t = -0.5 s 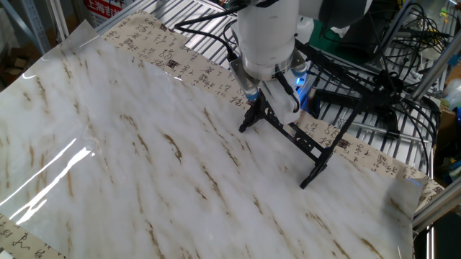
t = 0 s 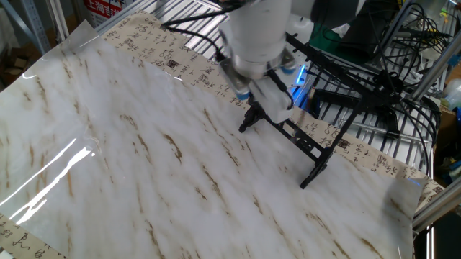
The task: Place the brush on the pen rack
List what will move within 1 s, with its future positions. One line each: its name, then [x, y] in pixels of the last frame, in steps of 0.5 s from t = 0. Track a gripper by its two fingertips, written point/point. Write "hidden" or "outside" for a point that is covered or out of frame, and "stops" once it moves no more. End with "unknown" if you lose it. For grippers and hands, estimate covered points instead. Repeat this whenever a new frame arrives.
brown calligraphy brush: hidden [294, 111] [307, 118]
gripper: [258, 104]/[258, 104] [234, 108]/[234, 108] [207, 111]/[207, 111]

